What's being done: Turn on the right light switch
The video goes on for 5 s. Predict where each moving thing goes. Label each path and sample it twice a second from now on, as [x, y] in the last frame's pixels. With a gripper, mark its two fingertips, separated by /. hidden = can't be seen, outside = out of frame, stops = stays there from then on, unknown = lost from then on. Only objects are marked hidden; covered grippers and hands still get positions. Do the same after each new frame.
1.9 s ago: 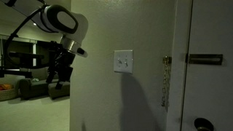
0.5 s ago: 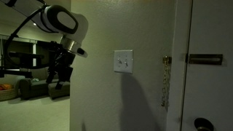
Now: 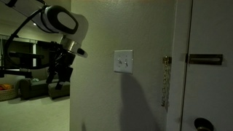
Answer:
gripper: [58, 90]/[49, 84] [66, 89]/[57, 83] [83, 84]/[73, 80] [95, 79]/[87, 76] [97, 77]/[89, 74] [99, 74]/[91, 72] [108, 66]/[99, 65] [117, 62]/[105, 62] [122, 65]/[110, 64] [122, 65]/[110, 65] [124, 63]/[113, 63]

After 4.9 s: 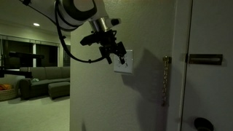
gripper: [123, 64]/[111, 64] [125, 63]/[118, 63] [124, 62]/[117, 63] [123, 63]/[120, 63] [127, 62]/[121, 62] [125, 63]/[124, 63] [125, 63]/[123, 63] [120, 56]/[120, 56] [121, 56]/[116, 56] [124, 62]/[114, 62] [126, 63]/[116, 63]

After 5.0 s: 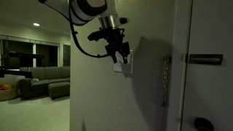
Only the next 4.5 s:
gripper: [126, 63]/[116, 63] [125, 65]/[122, 65] [125, 64]/[123, 64] [127, 66]/[121, 65] [126, 66]/[125, 66] [126, 66]/[125, 66] [125, 64]/[124, 64] [126, 63]/[125, 63] [124, 63]/[117, 63] [120, 71]/[108, 69]

